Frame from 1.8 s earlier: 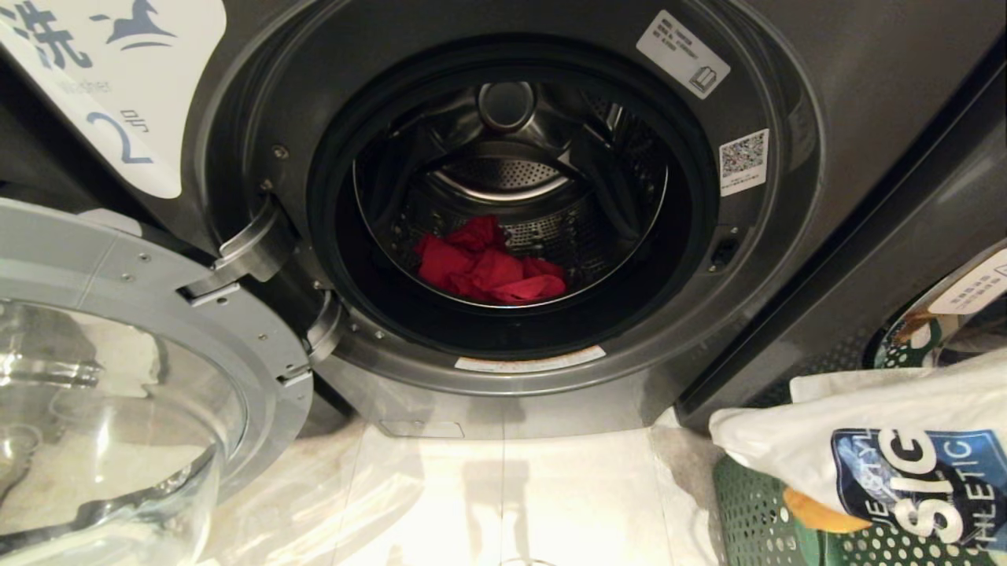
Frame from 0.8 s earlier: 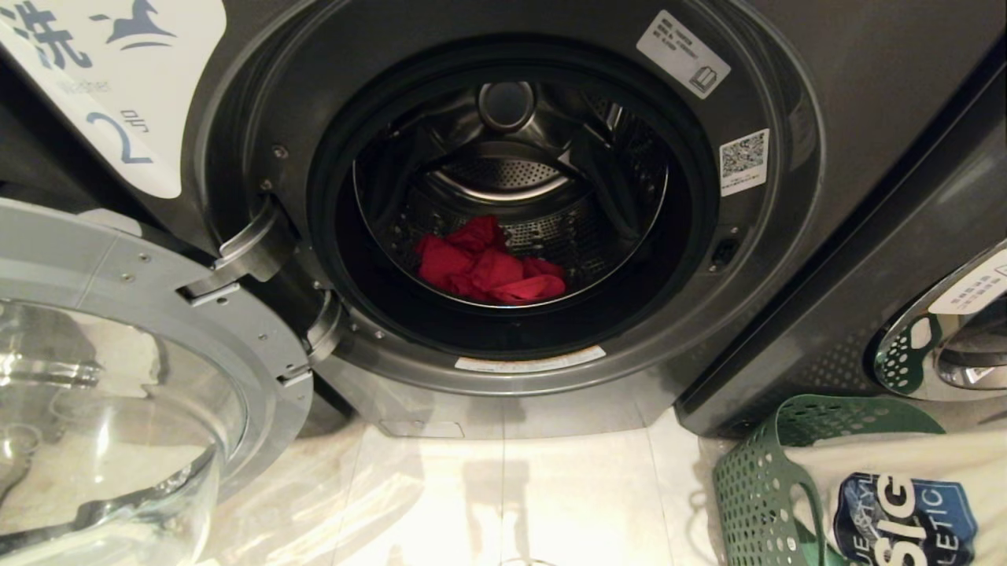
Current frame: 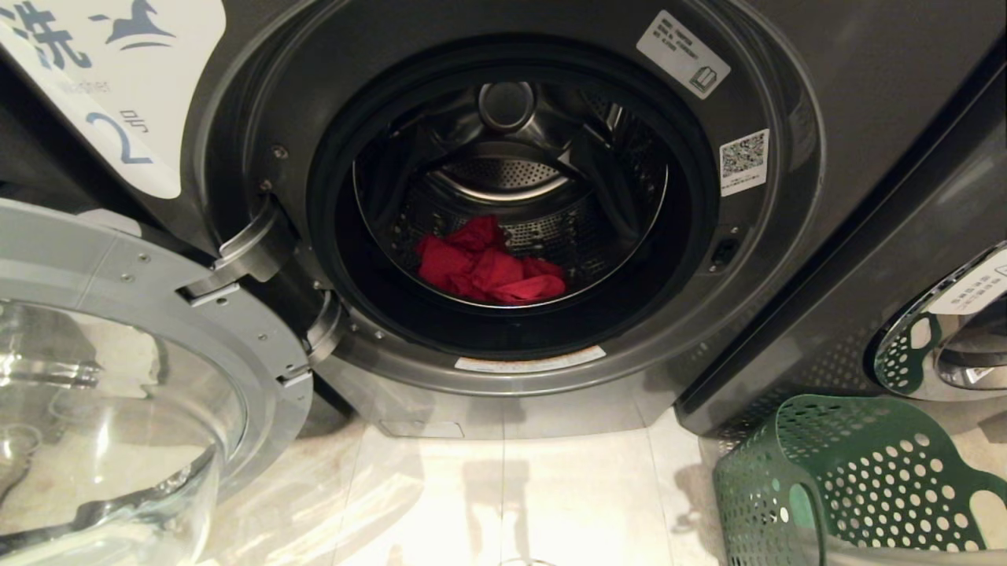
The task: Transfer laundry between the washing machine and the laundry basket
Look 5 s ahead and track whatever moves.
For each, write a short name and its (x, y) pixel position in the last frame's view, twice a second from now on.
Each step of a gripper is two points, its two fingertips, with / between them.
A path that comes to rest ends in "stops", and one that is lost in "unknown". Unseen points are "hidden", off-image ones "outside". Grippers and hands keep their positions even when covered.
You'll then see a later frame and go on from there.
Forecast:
white printed T-shirt: (905, 555) (906, 553) (904, 552) (863, 552) (823, 552) stops
robot's right gripper: outside outside outside outside outside outside outside outside/(902, 497) (682, 561)/(723, 446) (568, 443)/(640, 384) (489, 370)/(570, 339)

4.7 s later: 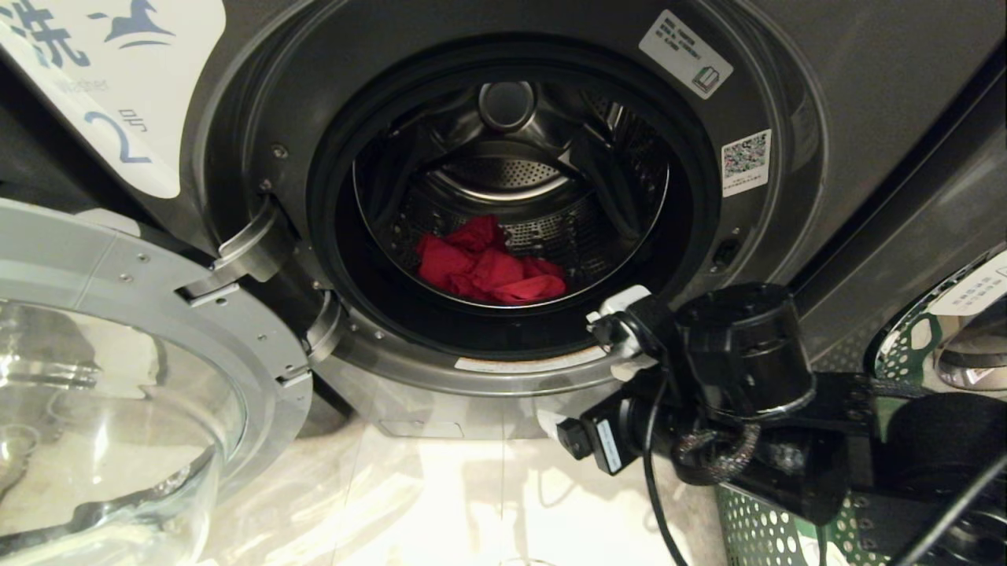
robot's right gripper: (540, 411)/(617, 366) (480, 355)/(560, 330) (507, 312)/(579, 300) (503, 287)/(567, 282) (502, 285)/(564, 282) (507, 291)/(573, 284) (581, 408)/(661, 374) outside/(947, 538) outside outside outside

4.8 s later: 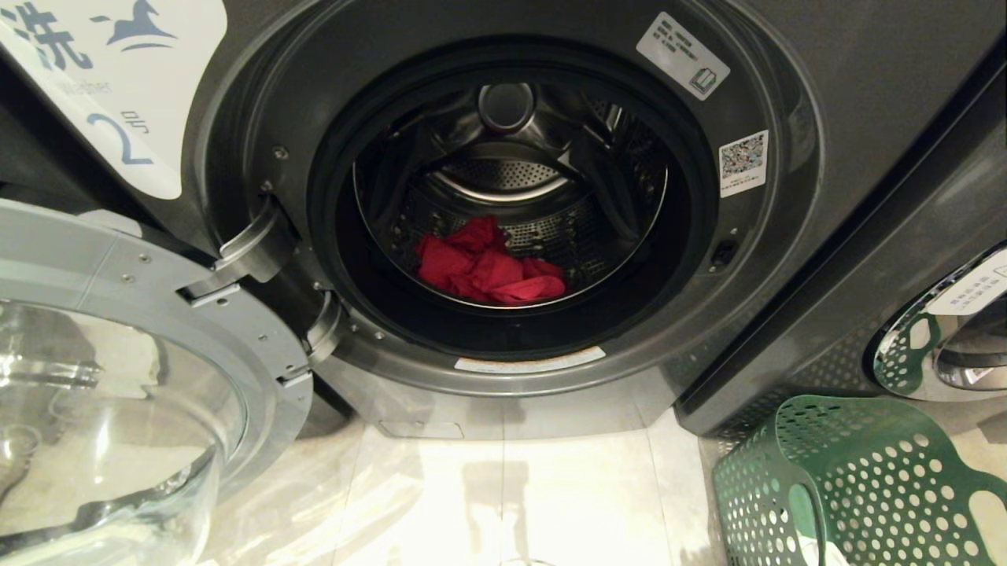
red garment: (486, 267) (486, 267) (486, 267) (486, 267) (486, 267) (486, 267) (517, 268) (611, 274) (659, 281) stops
robot's right gripper: outside outside outside outside outside outside outside outside outside outside (785, 448)/(850, 397)

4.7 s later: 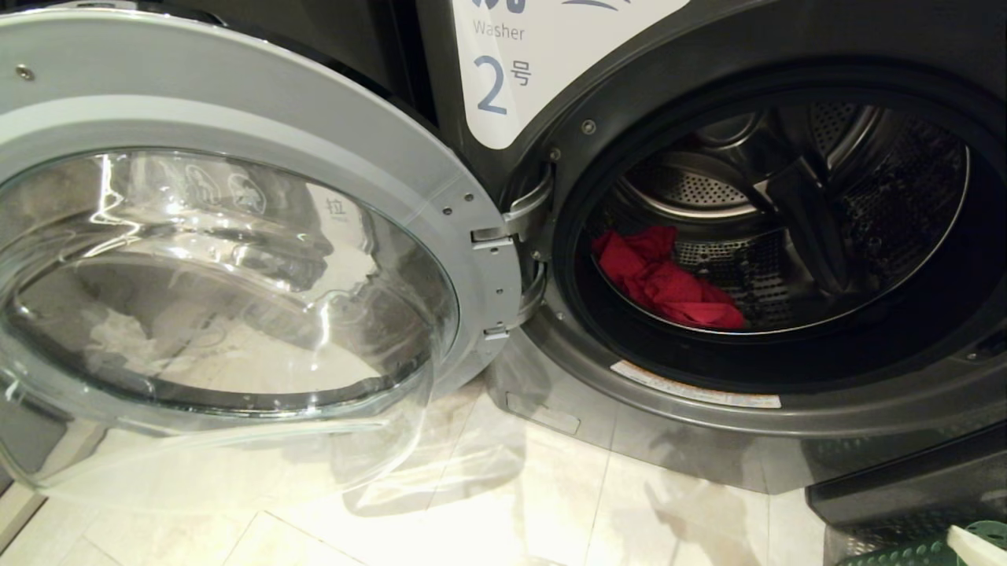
red garment: (661, 281) (661, 281) (661, 281) (661, 281) (658, 280) (655, 277) (654, 274) (660, 275) (723, 278) (819, 324) (864, 383)
robot's right gripper: (954, 519)/outside (726, 422)/(789, 378) (664, 297)/(736, 289) (669, 279)/(735, 283) (654, 279)/(714, 290) (653, 281)/(694, 289) (676, 284)/(679, 284) (697, 276)/(700, 276) (756, 253)/(761, 253) (913, 289)/(919, 286) outside

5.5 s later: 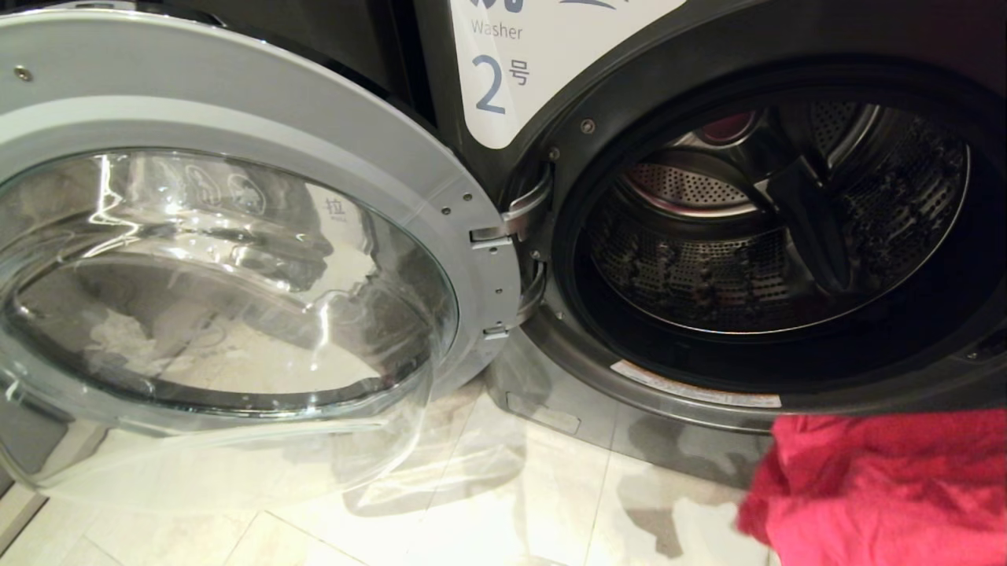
red garment: (897, 494) (900, 496) (872, 468) (874, 500) (894, 518) (900, 457) (896, 409) (894, 490) (875, 533) (869, 541) (886, 520)

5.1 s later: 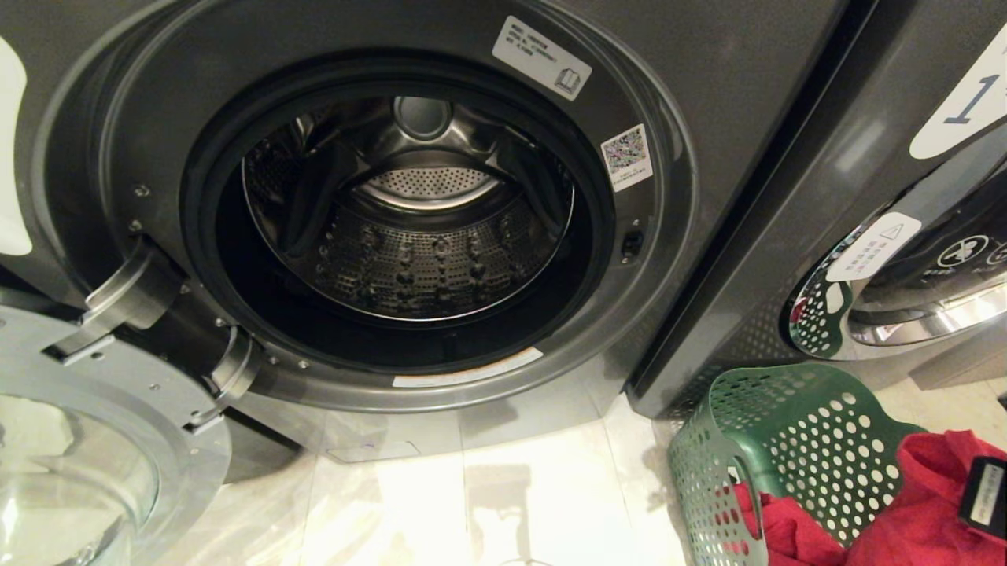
white printed T-shirt: hidden hidden hidden hidden (768, 547) (768, 547) (768, 547) (768, 547) (766, 547) (756, 549) (746, 550)
red garment: (889, 517) (867, 497) (845, 488) (778, 495) (790, 500) (793, 502) (793, 502) (793, 502) (792, 504) (787, 512) (780, 520)
robot's right gripper: (993, 492)/(1002, 495) (922, 424)/(928, 426) (911, 406)/(917, 408) (883, 391)/(948, 406) (942, 408)/(975, 414) outside outside outside stops

